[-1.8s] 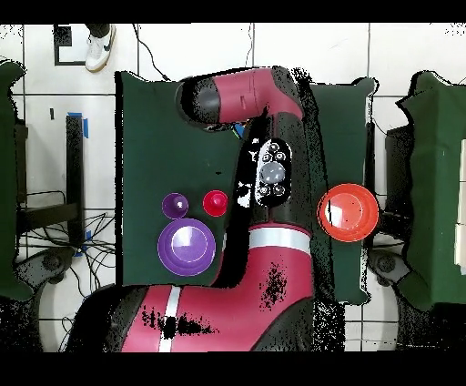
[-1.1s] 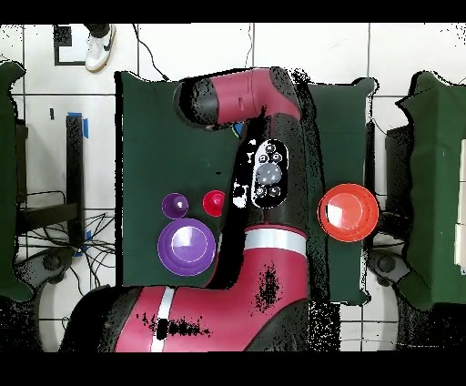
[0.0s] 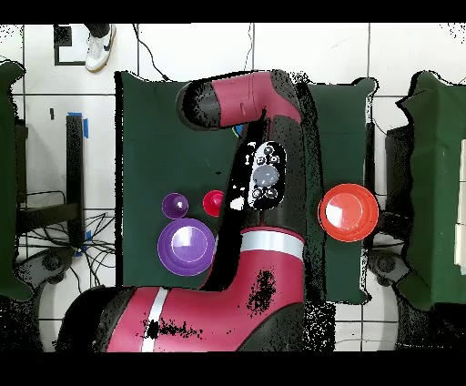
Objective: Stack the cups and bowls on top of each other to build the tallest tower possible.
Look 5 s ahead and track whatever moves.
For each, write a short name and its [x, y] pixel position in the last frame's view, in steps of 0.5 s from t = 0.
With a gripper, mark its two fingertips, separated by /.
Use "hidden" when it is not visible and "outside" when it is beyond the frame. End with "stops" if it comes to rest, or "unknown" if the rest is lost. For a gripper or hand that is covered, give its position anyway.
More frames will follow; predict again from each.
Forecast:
robot gripper: [213, 131]/[228, 118] [211, 131]/[226, 118] [203, 133]/[218, 119] [202, 133]/[217, 120] [204, 135]/[218, 122] [205, 137]/[220, 124] [206, 139]/[221, 126] [208, 141]/[222, 127] stops

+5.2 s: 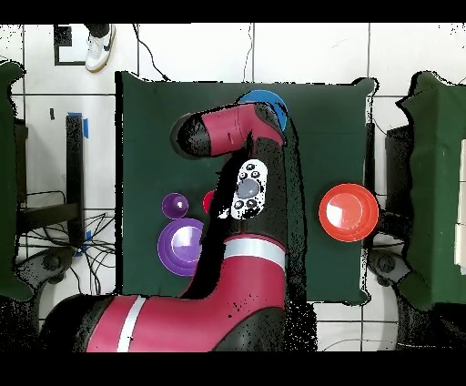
robot gripper: [208, 143]/[223, 130] [211, 142]/[225, 129] [214, 140]/[229, 127] [215, 139]/[229, 126] [215, 139]/[230, 126] [219, 138]/[233, 125] [225, 137]/[240, 124] [226, 136]/[241, 123] [226, 133]/[240, 119] [224, 127]/[239, 114] [223, 125]/[238, 112]

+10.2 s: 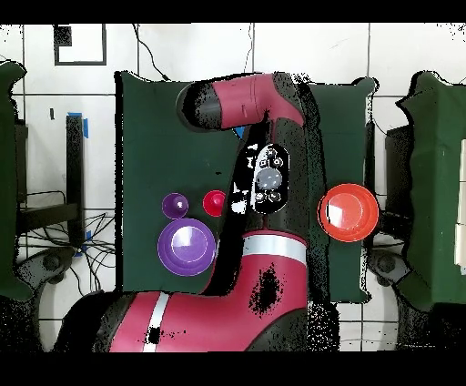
robot gripper: [217, 122]/[232, 109] [218, 122]/[232, 109] [225, 121]/[240, 108] [230, 120]/[245, 107] [231, 118]/[246, 105] [228, 116]/[242, 103] [225, 116]/[240, 103] [226, 116]/[240, 103] [226, 117]/[241, 104] [228, 120]/[243, 106] [232, 124]/[249, 110]

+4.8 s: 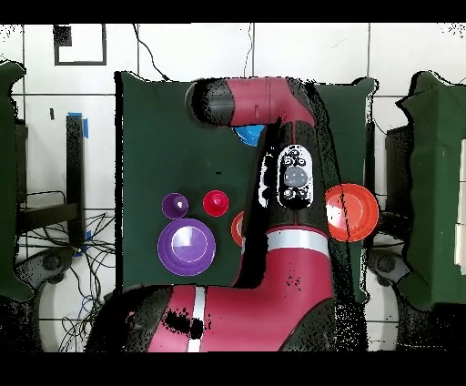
small orange cup: hidden [247, 126] [250, 129] [251, 129] [254, 129] [268, 128] [273, 117] [261, 104] [246, 100] [244, 104] [246, 109]
robot gripper: [229, 122]/[245, 109] [237, 128]/[254, 114] [240, 131]/[257, 117] [241, 131]/[257, 117] [244, 131]/[261, 117] [257, 130]/[274, 117] [261, 119]/[278, 107] [250, 107]/[267, 93] [236, 102]/[252, 88] [233, 105]/[249, 92] [235, 111]/[251, 97]

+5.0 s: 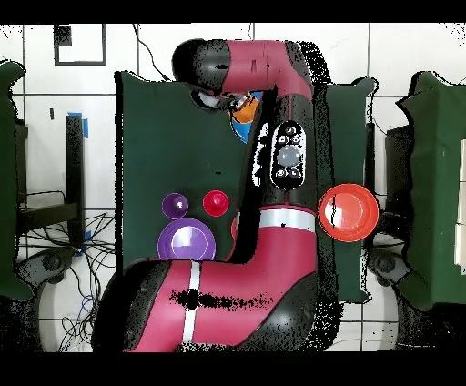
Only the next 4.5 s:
small orange cup: [245, 109] [251, 114] [251, 121] [249, 126] [250, 127] [261, 126] [269, 122] [264, 119] [256, 116] [253, 117]
robot gripper: [234, 110]/[250, 97] [241, 116]/[257, 103] [241, 121]/[257, 108] [240, 127]/[256, 114] [240, 129]/[256, 115] [250, 128]/[267, 114] [258, 125]/[275, 111] [253, 122]/[269, 108] [245, 119]/[261, 106] [242, 119]/[258, 106]

